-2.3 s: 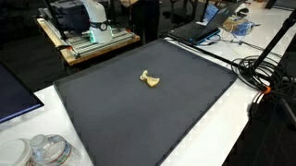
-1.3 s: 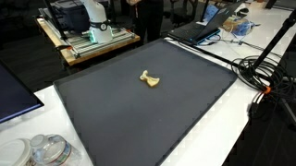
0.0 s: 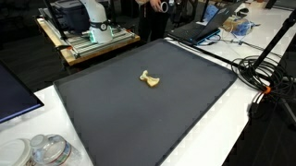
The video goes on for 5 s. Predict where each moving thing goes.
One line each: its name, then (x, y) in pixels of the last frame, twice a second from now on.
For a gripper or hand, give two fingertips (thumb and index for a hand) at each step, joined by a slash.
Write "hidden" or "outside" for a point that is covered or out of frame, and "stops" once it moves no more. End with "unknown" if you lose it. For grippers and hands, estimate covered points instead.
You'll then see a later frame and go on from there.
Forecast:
operator's hand: (161, 5)/(159, 11) (156, 10)/(154, 17) outside outside outside (165, 1)/(164, 7) (157, 3)/(157, 11) (145, 4)/(145, 11) (133, 3)/(134, 10) outside outside
gripper: (171, 13)/(177, 20) (173, 36)/(177, 40) (168, 52)/(172, 54) (165, 57)/(169, 58) (168, 56)/(172, 57) (169, 60)/(174, 58) (166, 70)/(172, 63) (160, 81)/(168, 69) (151, 92)/(160, 77) (143, 100)/(152, 84) (134, 95)/(144, 80)

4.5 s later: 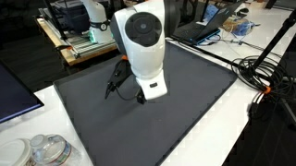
gripper: (144, 100)/(152, 84) (134, 96)/(144, 81) (128, 88)/(138, 73) (121, 78)/(132, 65) (120, 68)/(133, 58) (127, 54)/(141, 46) (137, 48)/(150, 42) (137, 39)/(150, 36) (154, 24)/(161, 23) (155, 55)/(159, 49) (149, 74)/(151, 65)

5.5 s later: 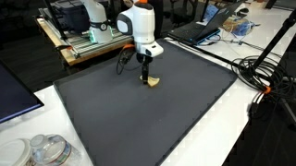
beige bone-shaped toy: (150, 80) (149, 79) (149, 79) (149, 77) (150, 75) (151, 73) (150, 74) stops
gripper: (146, 83)/(146, 74) (147, 85)/(146, 78) (149, 83)/(148, 80) (150, 81)/(149, 80) (151, 78)/(150, 77) (152, 76)/(151, 75) (154, 76)/(150, 70) (152, 71)/(148, 62) (156, 62)/(153, 54) (164, 51)/(158, 46) (175, 48)/(166, 43)

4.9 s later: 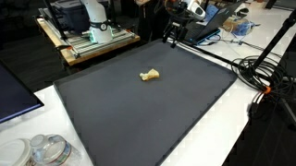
gripper: (172, 47)/(164, 43) (177, 53)/(170, 47) (179, 60)/(171, 54) (179, 62)/(172, 56) (173, 64)/(167, 57) (162, 61)/(157, 55) (152, 61)/(149, 54) (144, 66)/(142, 57) (144, 67)/(140, 58) (141, 68)/(136, 59) (140, 68)/(135, 59)

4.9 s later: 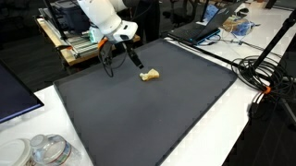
gripper: (141, 68)/(136, 58) (135, 73)/(132, 62) (132, 76)/(133, 64) (128, 68)/(134, 58) (131, 55)/(141, 47) (138, 47)/(149, 41) (139, 49)/(148, 44) (139, 51)/(148, 46) (139, 51)/(148, 46) (137, 52)/(144, 49) (127, 60)/(132, 56)

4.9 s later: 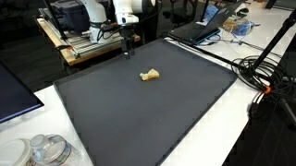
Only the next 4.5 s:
gripper: (129, 59)/(133, 55) (130, 59)/(135, 54) (136, 58)/(143, 51) (136, 58)/(147, 50) (136, 57)/(150, 50) (149, 41)/(165, 34) (157, 35)/(171, 28) (157, 56)/(165, 48) (158, 71)/(162, 64) (155, 80)/(159, 72)

